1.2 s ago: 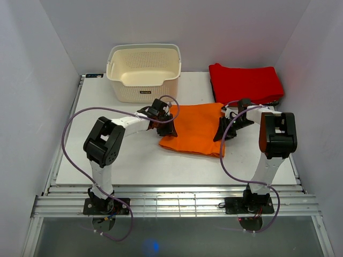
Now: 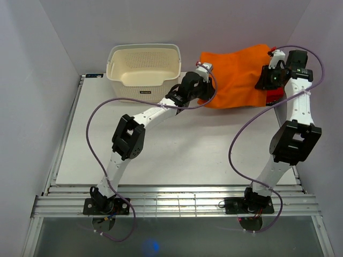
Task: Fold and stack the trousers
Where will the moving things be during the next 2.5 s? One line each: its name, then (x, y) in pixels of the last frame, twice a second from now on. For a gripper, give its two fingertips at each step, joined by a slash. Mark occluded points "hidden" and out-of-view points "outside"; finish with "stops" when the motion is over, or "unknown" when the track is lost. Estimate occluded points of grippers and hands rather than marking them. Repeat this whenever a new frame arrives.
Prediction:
orange folded trousers: (235, 78) (240, 77) (243, 76) (244, 78) stops
robot's left gripper: (212, 91)/(215, 92) (219, 89)/(222, 91) (212, 84)/(224, 92) (199, 84)/(212, 93) (181, 98)/(194, 103) (151, 109)/(164, 111)
robot's right gripper: (256, 87)/(259, 87) (259, 87)/(262, 87) (264, 86)/(267, 86) (272, 81)/(276, 81) (269, 74)/(286, 74) (254, 100)/(270, 96)

